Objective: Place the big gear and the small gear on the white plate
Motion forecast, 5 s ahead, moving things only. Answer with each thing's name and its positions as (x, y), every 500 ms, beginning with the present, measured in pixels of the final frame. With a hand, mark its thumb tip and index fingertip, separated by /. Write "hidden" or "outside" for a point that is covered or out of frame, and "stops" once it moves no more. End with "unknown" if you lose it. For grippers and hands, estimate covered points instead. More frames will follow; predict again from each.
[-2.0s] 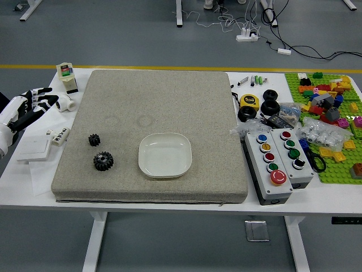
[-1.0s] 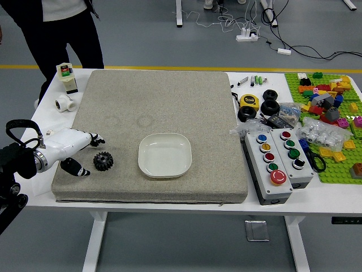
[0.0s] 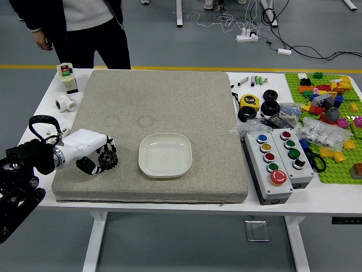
big black gear: (108, 160) (114, 151) (132, 145) (164, 152) (170, 163) stops
white and black robot hand: (101, 170)/(115, 151) (109, 162)/(120, 143) (127, 155)/(139, 136) (158, 162)/(171, 142) (164, 172)/(175, 142) (152, 148)/(161, 115) (114, 143)/(124, 121) (94, 145)/(105, 131) (92, 147)/(102, 135) (93, 146)/(101, 136) (95, 143)/(104, 134)

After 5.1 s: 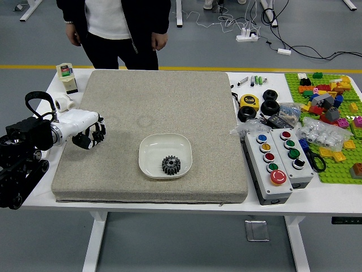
small black gear: (98, 136) (141, 125) (167, 144) (171, 148) (171, 144) stops
white and black robot hand: (96, 143)/(105, 134) (139, 133)/(147, 124) (159, 152)/(169, 135) (161, 149)/(170, 120) (140, 126)/(140, 95) (97, 103)/(90, 87) (55, 93)/(65, 92) (31, 86)/(55, 89) stops

